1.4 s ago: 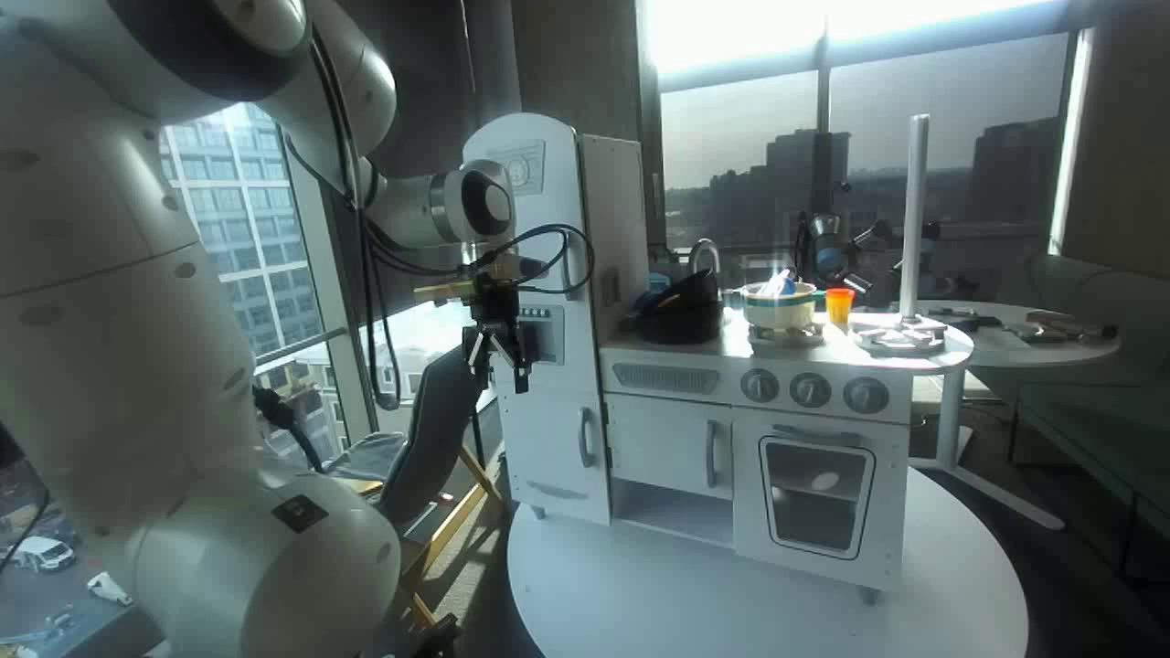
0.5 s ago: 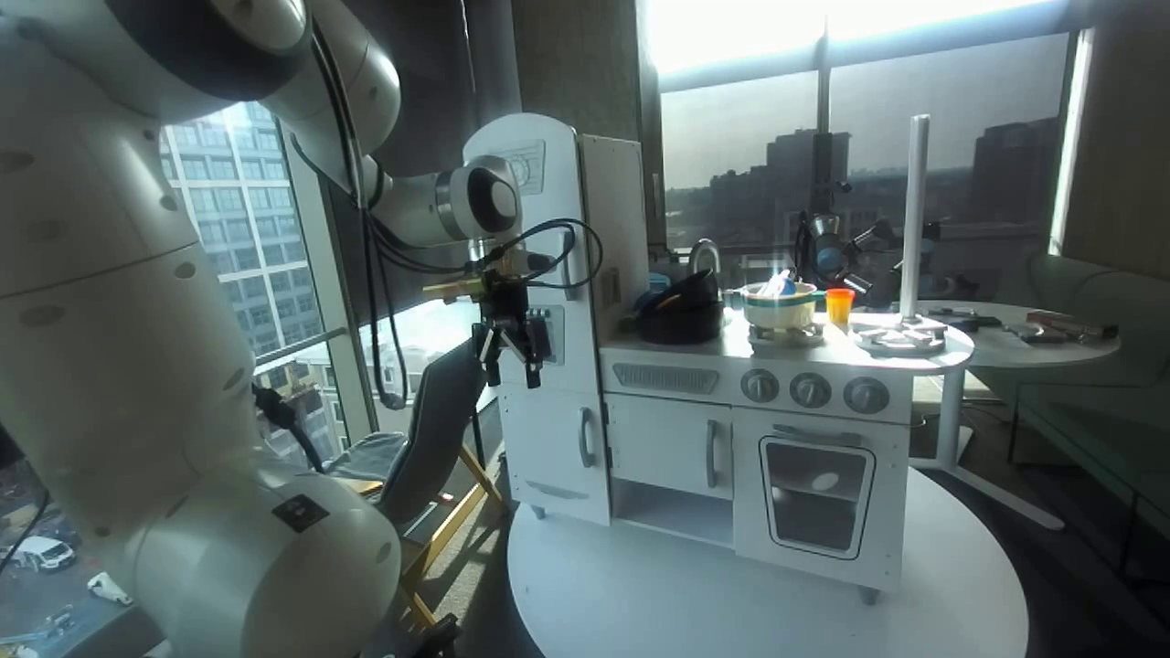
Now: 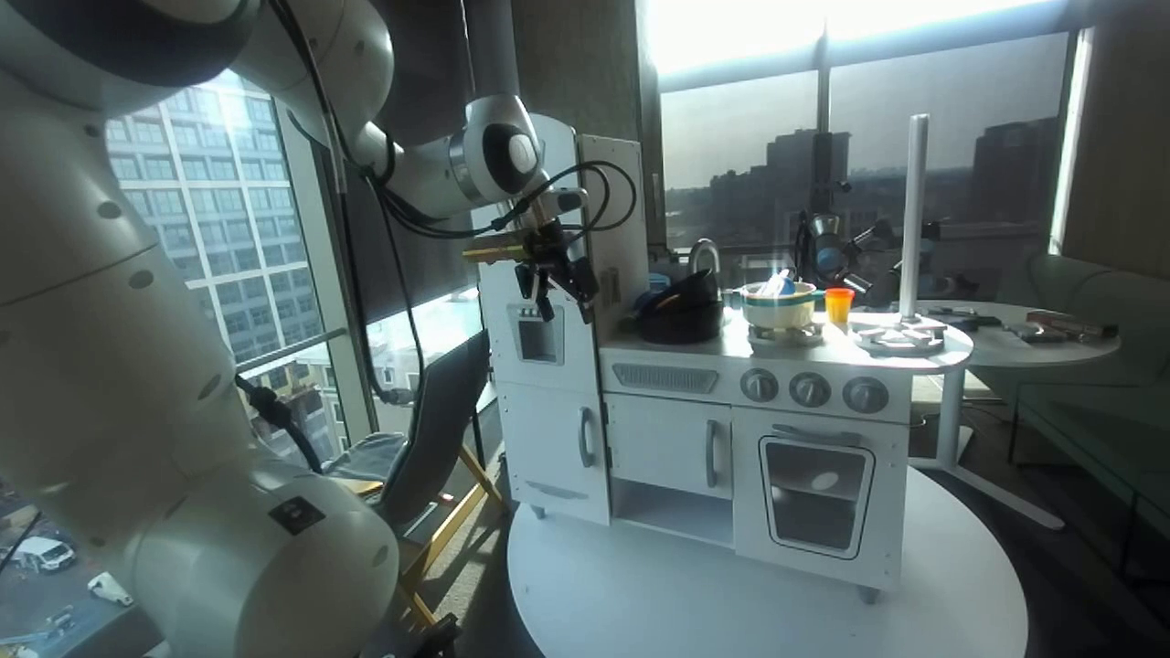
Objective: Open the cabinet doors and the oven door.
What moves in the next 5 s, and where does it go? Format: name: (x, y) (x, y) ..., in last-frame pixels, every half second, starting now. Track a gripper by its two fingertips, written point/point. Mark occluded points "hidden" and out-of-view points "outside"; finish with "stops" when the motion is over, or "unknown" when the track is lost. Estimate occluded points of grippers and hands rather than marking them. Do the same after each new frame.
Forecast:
tall white arched cabinet door: (532, 256) (532, 256) (532, 256) (532, 256) (527, 256) (504, 260) (481, 263) (454, 268) (427, 268) stops
gripper: (590, 322)/(552, 321) (599, 267)/(559, 273) (588, 270)/(548, 278) (574, 267)/(532, 277) (567, 268)/(525, 280) (542, 272)/(500, 284) (528, 253)/(493, 276) (590, 232)/(562, 270) (614, 293)/(582, 318) (580, 339)/(542, 349) (577, 343)/(539, 353)

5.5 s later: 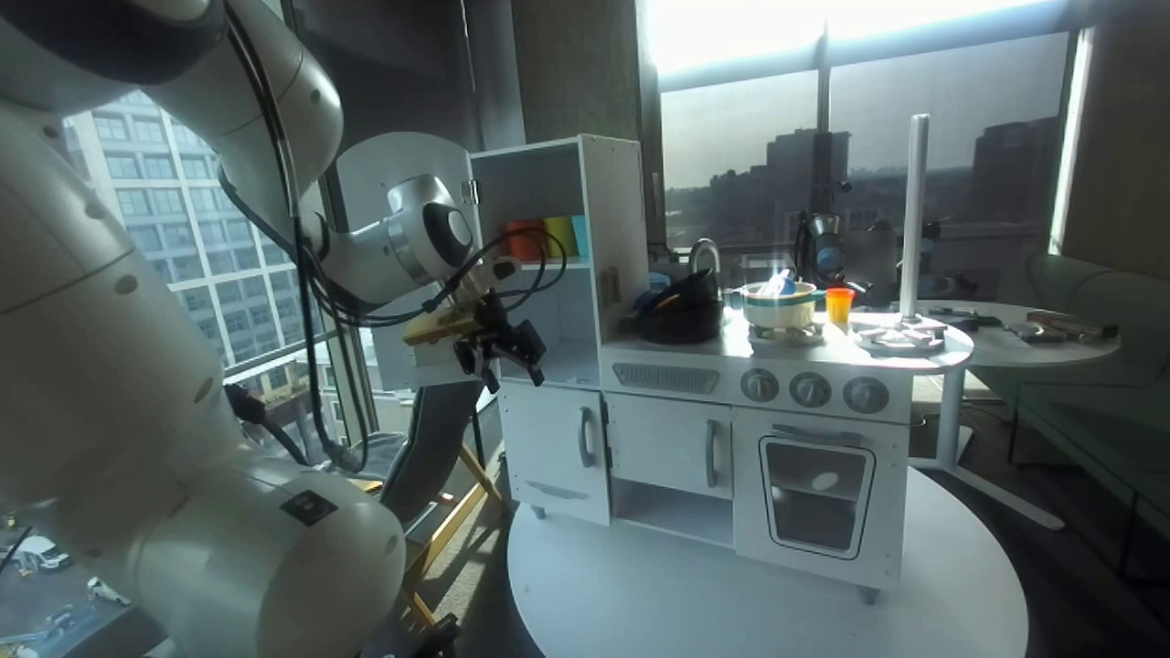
white toy freezer door: (556, 451) (556, 451) (556, 451) (556, 451) (556, 451) (556, 451) (556, 451) (551, 457) (528, 467) (485, 471) (464, 461)
gripper: (541, 381)/(500, 389) (516, 419)/(473, 427) (543, 419)/(501, 420) (567, 415)/(524, 412) (576, 432)/(534, 430) (580, 442)/(538, 445) (589, 434)/(550, 445) (579, 441)/(540, 451) (527, 462)/(484, 471) (513, 433)/(470, 458) (581, 396)/(544, 423)

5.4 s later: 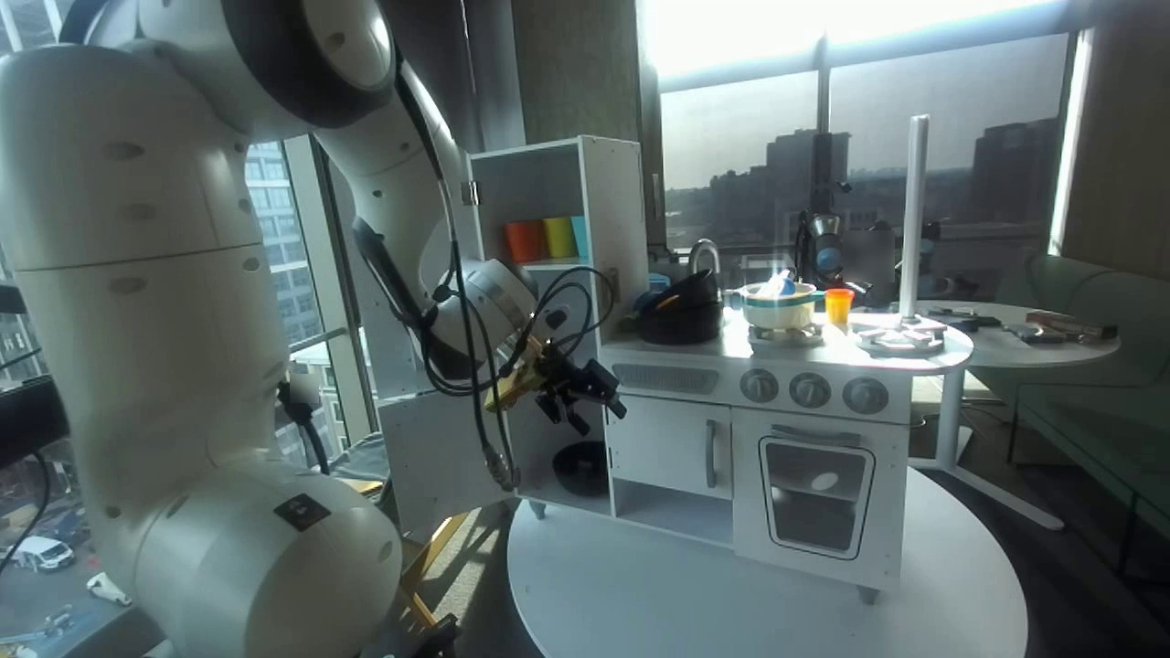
gripper: (622, 413)/(588, 431) (638, 439)/(604, 448) (640, 434)/(602, 442) (694, 453)/(651, 443) (702, 448)/(658, 430) (736, 445)/(688, 432) (725, 437)/(677, 428) (715, 434)/(666, 429) (714, 441)/(665, 441) (729, 438)/(679, 449) (718, 439)/(670, 444)

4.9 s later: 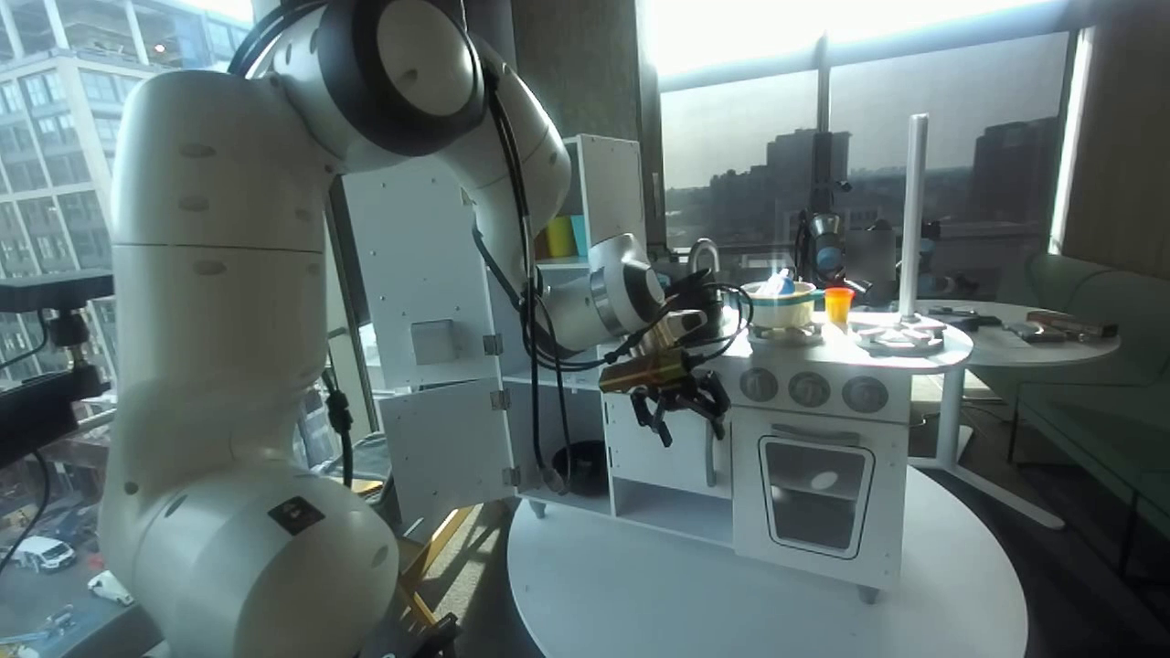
gripper: (721, 436)/(672, 445) (720, 443)/(673, 441) (711, 438)/(665, 432) (708, 435)/(660, 429) (710, 439)/(659, 437) (731, 398)/(684, 416) (754, 419)/(715, 429) (762, 422)/(734, 424) (746, 424)/(724, 415) (736, 436)/(719, 413) (738, 428)/(718, 402)

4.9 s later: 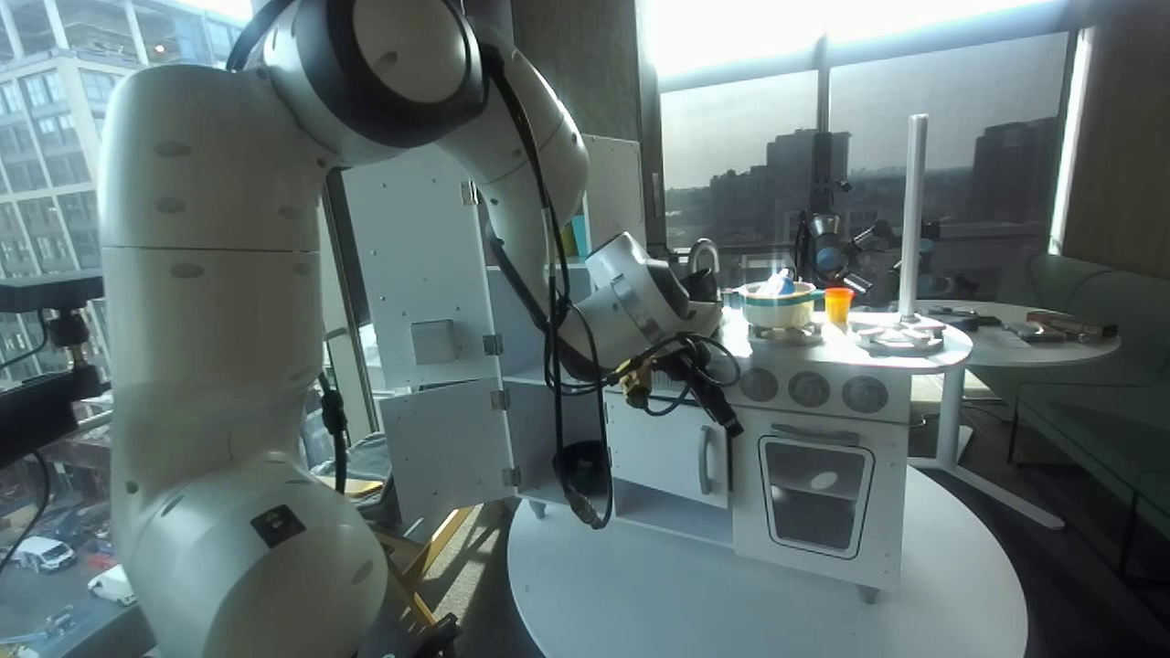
small wide white cabinet door: (667, 450) (667, 450) (666, 451) (665, 451) (661, 456) (660, 457) (660, 457) (660, 457) (655, 460) (633, 466) (609, 471)
gripper: (738, 432)/(718, 406) (735, 427)/(717, 399) (730, 437)/(712, 408) (730, 443)/(712, 414) (726, 442)/(709, 420) (726, 424)/(712, 410) (737, 416)/(722, 398) (727, 446)/(711, 423) (706, 454)/(688, 431) (680, 451)/(654, 439) (653, 436)/(619, 434)

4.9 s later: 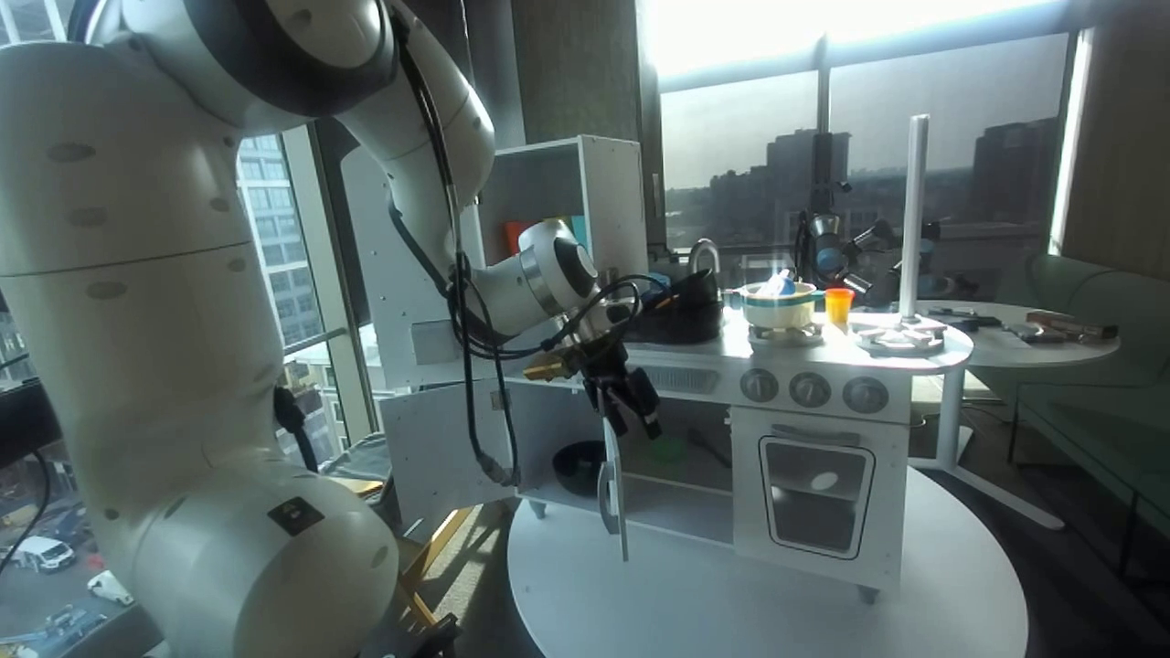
small wide white cabinet door: (614, 472) (578, 470) (558, 463) (552, 458) stops
gripper: (657, 435)/(625, 434) (623, 444)/(585, 440) (601, 432)/(564, 427) (661, 433)/(627, 426) (712, 442)/(677, 429) (759, 434)/(727, 416) (750, 438)/(730, 416) (738, 445)/(717, 412) (739, 446)/(715, 414) (752, 464)/(727, 433) (759, 453)/(733, 422)

